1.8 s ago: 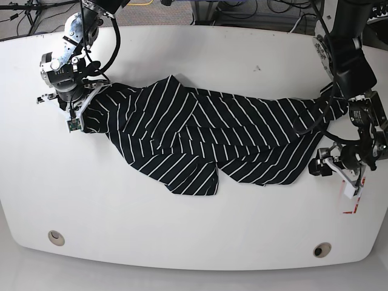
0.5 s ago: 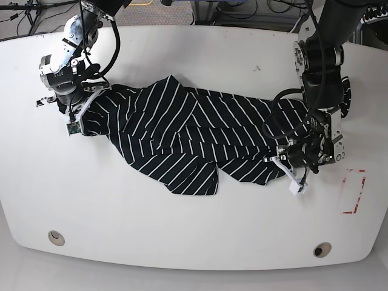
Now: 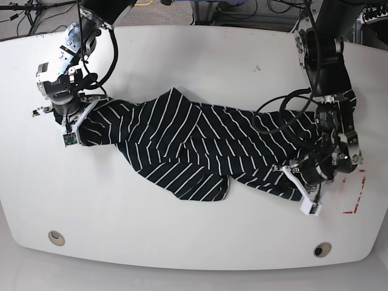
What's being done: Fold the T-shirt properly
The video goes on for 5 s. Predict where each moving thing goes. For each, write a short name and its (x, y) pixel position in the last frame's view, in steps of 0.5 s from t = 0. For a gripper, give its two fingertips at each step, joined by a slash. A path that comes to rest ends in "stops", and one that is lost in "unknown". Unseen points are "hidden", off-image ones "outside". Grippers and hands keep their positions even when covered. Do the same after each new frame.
navy T-shirt with white stripes: (207, 143) (195, 171) (218, 215) (215, 242) (210, 244) (205, 154) (213, 113) (216, 102) (216, 101) (216, 103) (219, 111)
robot's left gripper: (282, 191)/(281, 191) (296, 216)/(295, 215) (353, 272)/(351, 272) outside (367, 280)/(366, 280) (334, 181)/(333, 181) (334, 126)/(333, 126) (338, 121)/(338, 121) stops
robot's right gripper: (77, 126)/(76, 126) (54, 159)/(53, 159) (33, 230)/(32, 230) outside (20, 250)/(19, 250) (52, 149)/(51, 149) (80, 91)/(78, 92) (88, 74)/(86, 74) (99, 69)/(73, 72) (86, 86)/(60, 86) (96, 116)/(70, 117)

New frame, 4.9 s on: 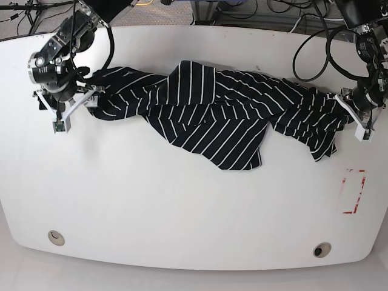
navy T-shirt with white stripes: (218, 112) (221, 107) (223, 103) (222, 105) (222, 105) (222, 105) (222, 105) (222, 105) (219, 106) (219, 113) (218, 141)
robot's left gripper: (339, 122)/(339, 122) (340, 123)/(339, 123) (336, 122)/(335, 122) (336, 128)/(335, 128) (336, 128)/(335, 128) (336, 128)/(335, 128) (336, 128)/(335, 128) (336, 128)/(335, 128) (336, 129)/(335, 129) (330, 138)/(330, 138) (326, 175)/(325, 175)
robot's right gripper: (92, 113)/(65, 113) (102, 77)/(76, 81) (126, 91)/(100, 98) (120, 126)/(93, 133) (151, 145)/(126, 151) (181, 140)/(159, 146) (196, 138)/(174, 145) (202, 133)/(187, 139) (182, 143)/(180, 144) (157, 145)/(155, 146) (139, 167)/(137, 168)

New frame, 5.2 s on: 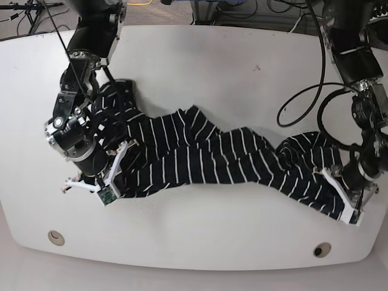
navy T-shirt with white stripes: (217, 158) (222, 226) (211, 245) (204, 242) (202, 194) (207, 157) (213, 132) (216, 118) (216, 109) (217, 104) (219, 104)
robot's left gripper: (325, 203)/(323, 203) (343, 278)/(341, 278) outside outside (369, 252)/(368, 252) (357, 188)/(356, 188) (352, 139)/(351, 138) (345, 104)/(344, 104) (354, 99)/(335, 93) (364, 89)/(345, 85) outside/(375, 91)
robot's right gripper: (122, 190)/(120, 191) (72, 266)/(69, 267) outside outside (22, 228)/(20, 229) (42, 167)/(40, 167) (56, 123)/(54, 123) (60, 107)/(58, 107) (60, 107)/(58, 107) (63, 106)/(61, 106) (64, 105)/(62, 105)

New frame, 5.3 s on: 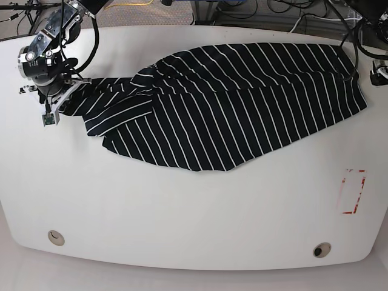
navy T-shirt with white stripes: (219, 103) (219, 103) (219, 103) (218, 103) (217, 103) (221, 111) (217, 146) (211, 191) (202, 238) (194, 219) (189, 185)
robot's left gripper: outside/(376, 90) (377, 90)/(363, 93) (364, 100)/(352, 104) (343, 111)/(334, 114) (337, 113)/(334, 114) (364, 142)/(362, 142) (377, 186)/(374, 186) outside outside outside (365, 182)/(363, 183)
robot's right gripper: (63, 106)/(61, 106) (63, 106)/(61, 106) (63, 106)/(61, 106) (63, 106)/(61, 106) (63, 106)/(61, 106) (62, 111)/(60, 111) (49, 142)/(47, 142) (31, 225)/(29, 225) outside outside (26, 171)/(24, 171)

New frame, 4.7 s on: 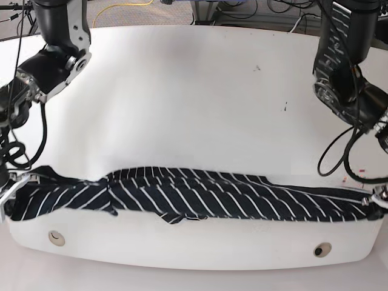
navy T-shirt with white stripes: (191, 195) (188, 176) (185, 156) (185, 155) (185, 153) (184, 146) (183, 142) stops
robot's left gripper: (375, 226)/(373, 227) (356, 152)/(354, 152) (355, 123)/(353, 123) (356, 122)/(354, 122) (356, 122)/(354, 122) (356, 122)/(354, 122) (356, 125)/(354, 125) (352, 134)/(350, 134) (344, 140)/(342, 140) stops
robot's right gripper: (7, 216)/(5, 216) (42, 137)/(40, 137) (59, 106)/(57, 106) (60, 103)/(58, 103) (63, 90)/(61, 91) (74, 66)/(72, 66) (87, 65)/(59, 66) (87, 89)/(58, 91) (74, 135)/(44, 133) (78, 166)/(53, 161) (87, 161)/(65, 155)

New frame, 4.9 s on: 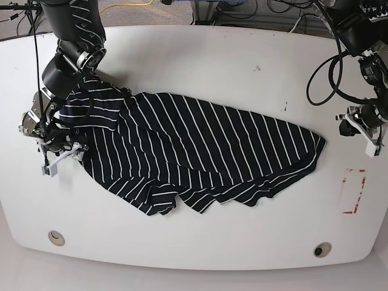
navy T-shirt with white stripes: (183, 142) (183, 142) (182, 141) (182, 141) (182, 141) (182, 140) (181, 139) (182, 142) (182, 174) (180, 220) (187, 251)
robot's left gripper: (345, 139)/(343, 139) (345, 140)/(343, 140) (348, 155)/(333, 157) (337, 161)/(323, 172) (324, 159)/(309, 170) (309, 161)/(295, 169) (301, 158)/(300, 159) (319, 178)/(318, 178) (349, 223)/(348, 224) (365, 279)/(363, 279) outside
robot's right gripper: (86, 163)/(64, 157) (95, 162)/(73, 156) (85, 157)/(84, 156) (87, 156)/(86, 156) (90, 155)/(89, 155) (91, 154)/(90, 154) (90, 154)/(89, 154) (64, 162)/(63, 162) (40, 203)/(39, 203) (19, 273)/(17, 273) outside

